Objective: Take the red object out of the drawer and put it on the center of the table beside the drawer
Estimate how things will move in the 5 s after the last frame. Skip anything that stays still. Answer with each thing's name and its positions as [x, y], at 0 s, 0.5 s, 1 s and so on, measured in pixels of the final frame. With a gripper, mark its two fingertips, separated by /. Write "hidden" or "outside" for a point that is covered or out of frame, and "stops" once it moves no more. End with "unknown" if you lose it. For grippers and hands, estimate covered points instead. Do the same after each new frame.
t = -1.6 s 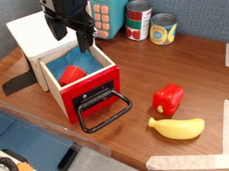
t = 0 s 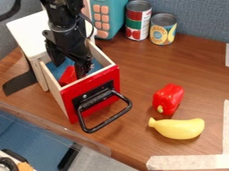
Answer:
red hexagonal block: [72, 77] [71, 77] [70, 76] [68, 75] [75, 68] [86, 58] [109, 39] [128, 46] [137, 62] [136, 70] [135, 70]
black robot gripper: [59, 65]/[80, 78] [58, 69]/[79, 81] [59, 69]/[79, 81] [60, 69]/[79, 80] [67, 62]/[87, 74] [78, 50]/[99, 64] [100, 32]/[122, 43] [120, 39]/[140, 50] [130, 55]/[148, 66] [128, 64]/[147, 74] [120, 54]/[143, 65]

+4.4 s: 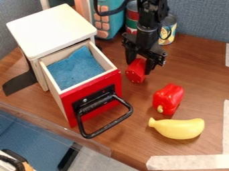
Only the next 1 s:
black robot gripper: [130, 64]/[147, 74] [123, 58]/[145, 70] [110, 38]/[136, 48]

